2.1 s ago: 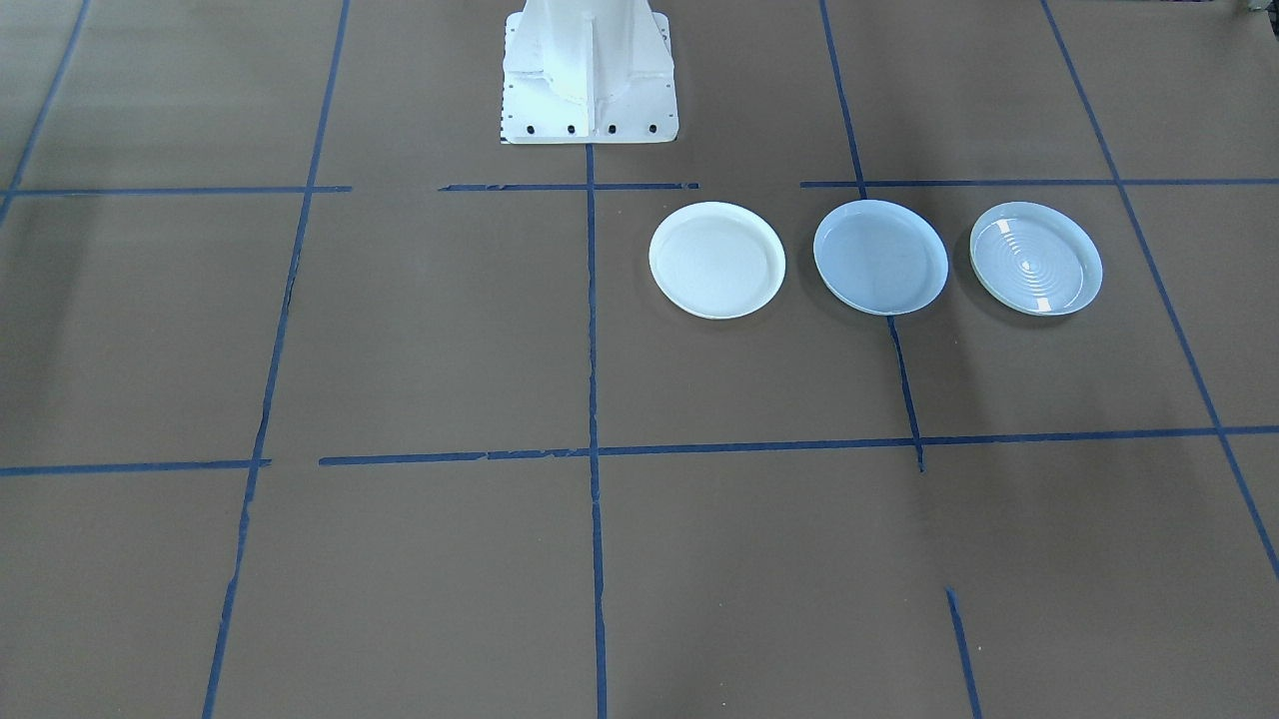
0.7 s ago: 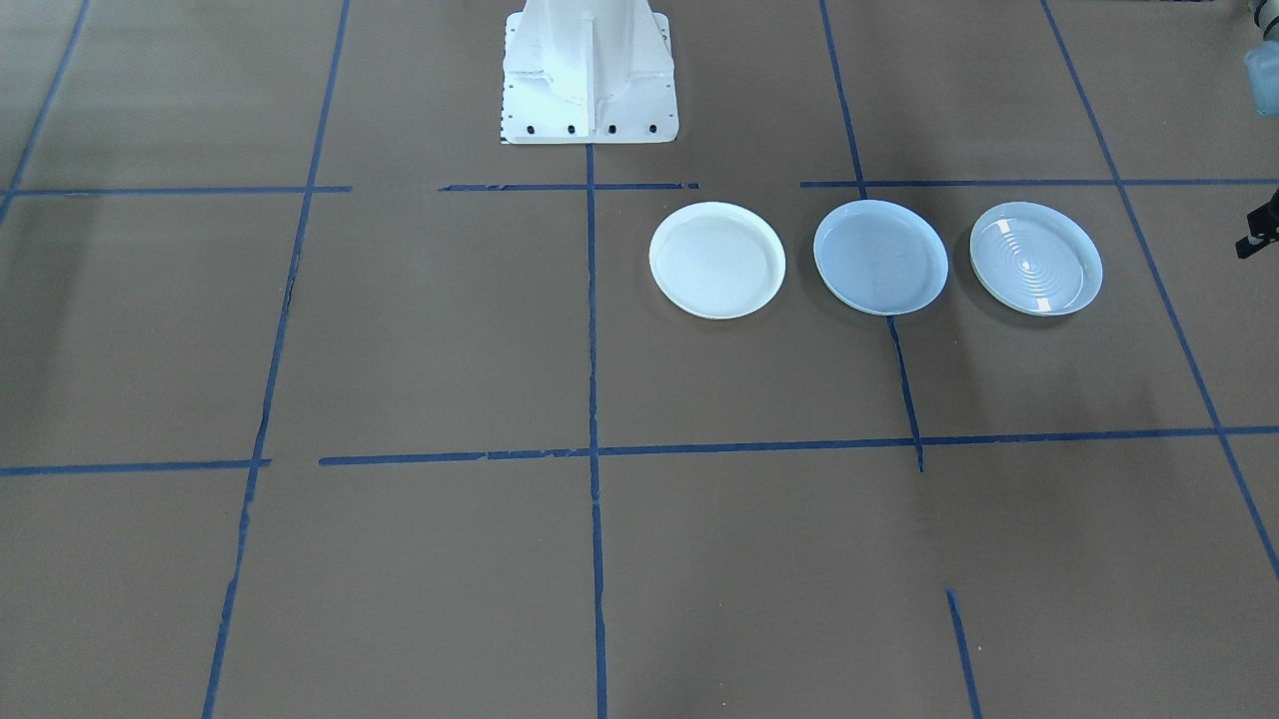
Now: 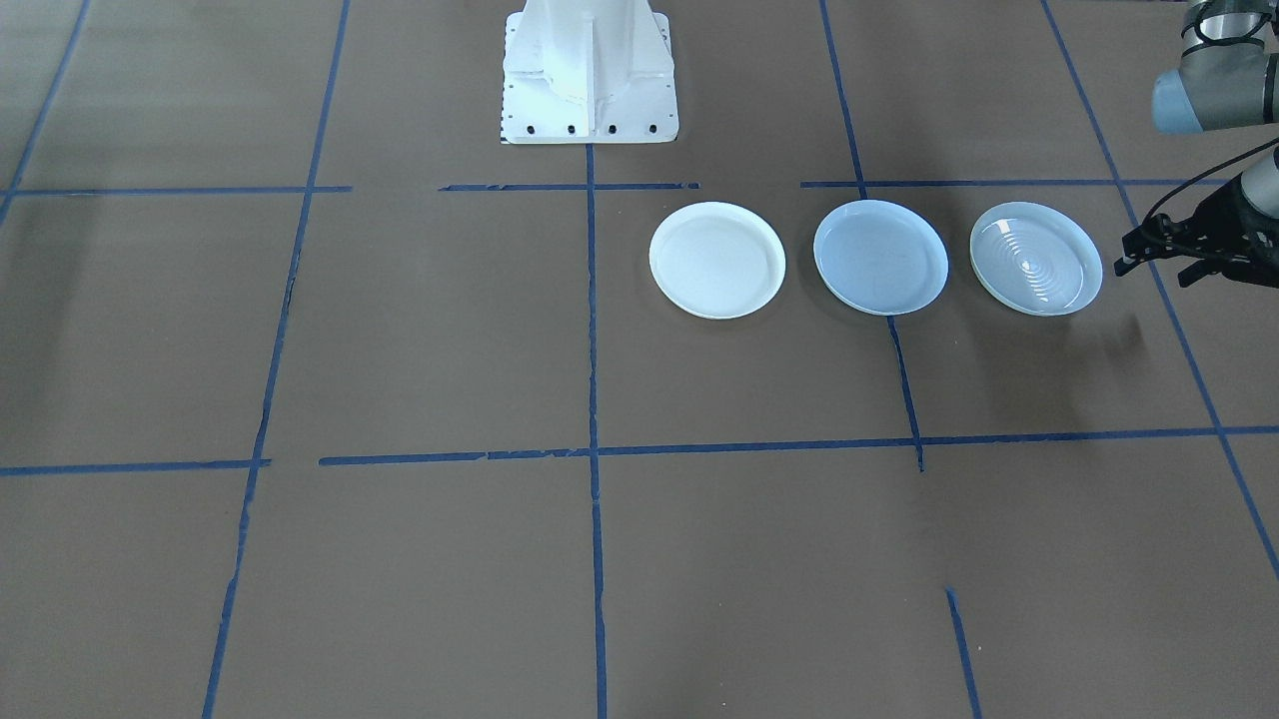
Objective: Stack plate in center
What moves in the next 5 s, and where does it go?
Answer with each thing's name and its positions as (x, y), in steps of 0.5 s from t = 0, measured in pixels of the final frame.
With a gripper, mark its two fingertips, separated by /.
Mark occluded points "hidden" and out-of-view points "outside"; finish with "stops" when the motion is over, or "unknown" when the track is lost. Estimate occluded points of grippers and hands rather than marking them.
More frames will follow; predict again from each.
light blue plate: (1035, 258) (1035, 258) (1040, 259) (1050, 263) (1061, 267) (1040, 270) (980, 271) (921, 271) (891, 268) (886, 261) (882, 255)
gripper: (1119, 270)/(1181, 282) (1097, 271)/(1139, 282) (1089, 271)/(1115, 280) (1102, 268)/(1121, 276) (1116, 265)/(1126, 272) (1095, 263)/(1101, 269) (1034, 262)/(1040, 268) (974, 260)/(980, 266) (942, 255)/(952, 262) (937, 247)/(954, 254) (932, 239)/(955, 247)

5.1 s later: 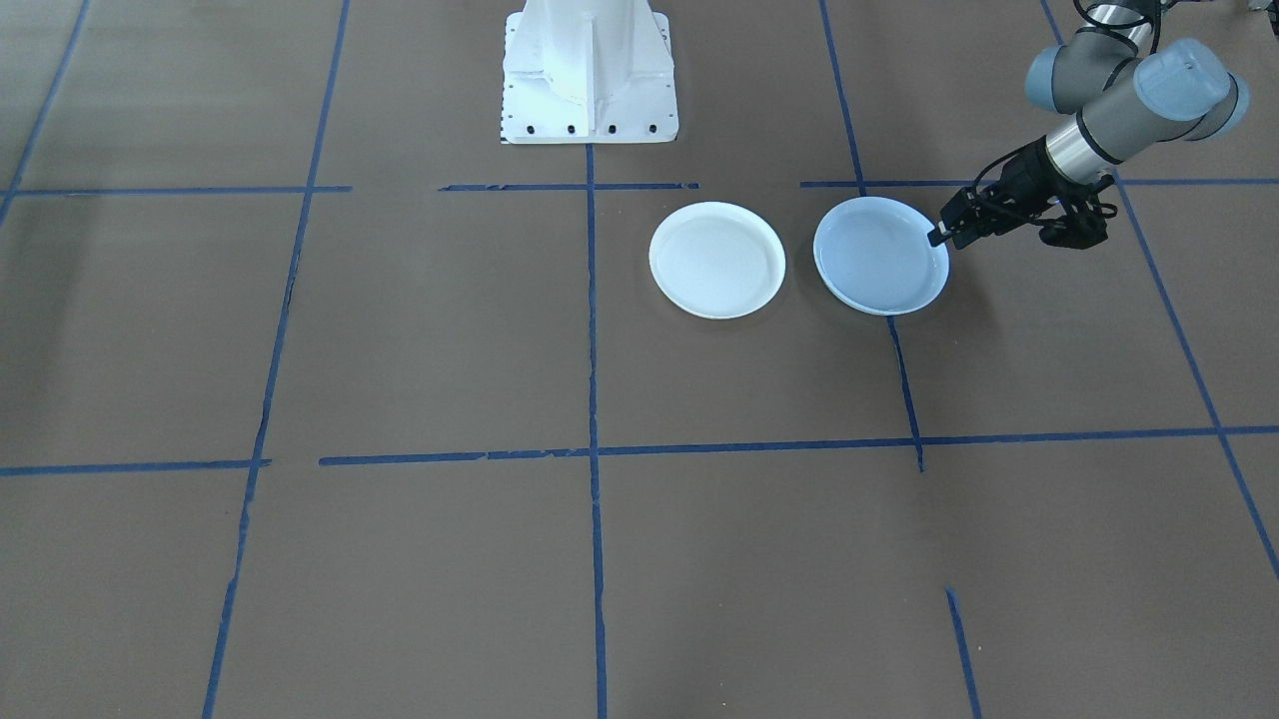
white plate: (717, 260) (717, 260) (717, 260) (717, 260) (717, 260) (715, 261) (713, 261) (707, 253) (701, 246) (703, 236) (766, 238)
gripper: (931, 238)/(955, 246) (901, 206)/(948, 218) (820, 203)/(871, 205) (752, 211)/(804, 206) (728, 232)/(774, 226) (736, 234)/(769, 228) (744, 235)/(765, 230) (750, 230)/(762, 230) (755, 226)/(759, 230) (761, 218)/(765, 222) (824, 225)/(829, 229)

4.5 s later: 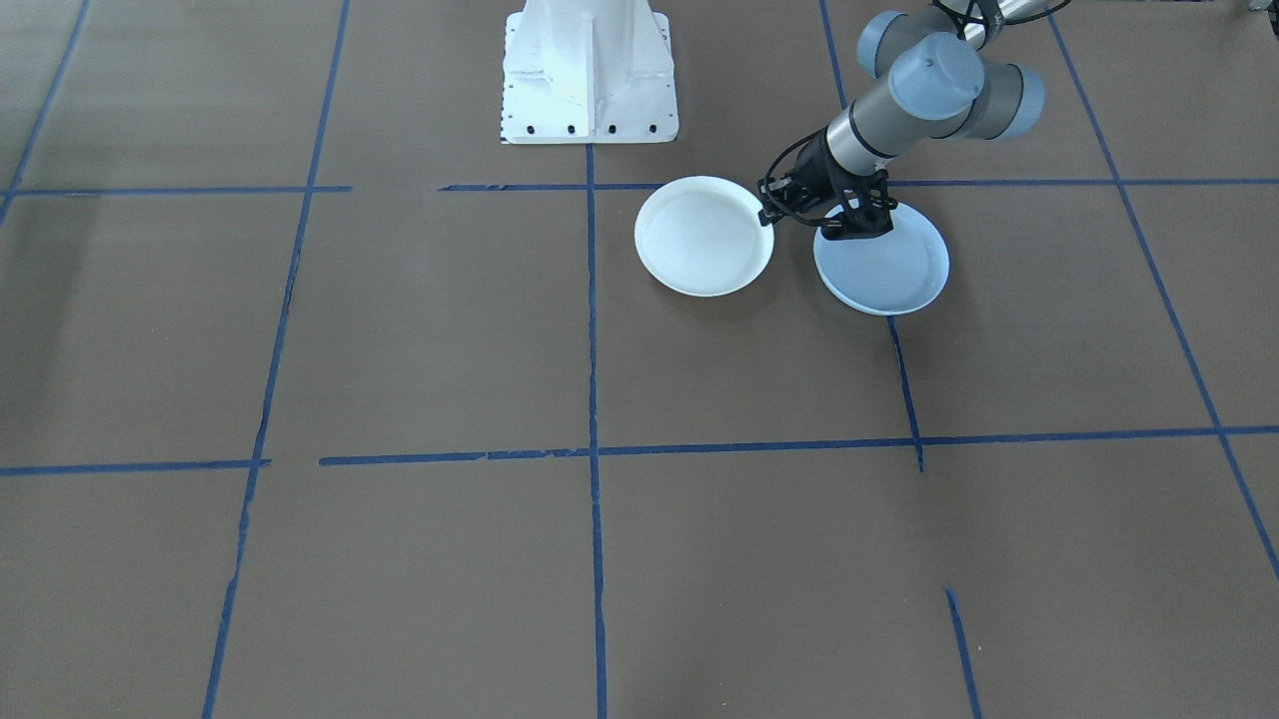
white plate: (703, 236) (770, 238) (837, 240) (898, 242) (883, 254) stops
gripper: (761, 218)/(765, 222) (829, 225)/(833, 230) (896, 233)/(902, 238) (959, 240)/(965, 246) (953, 240)/(967, 250) (985, 240)/(1015, 254) (1016, 240)/(1063, 258) (1045, 240)/(1107, 262) outside outside outside

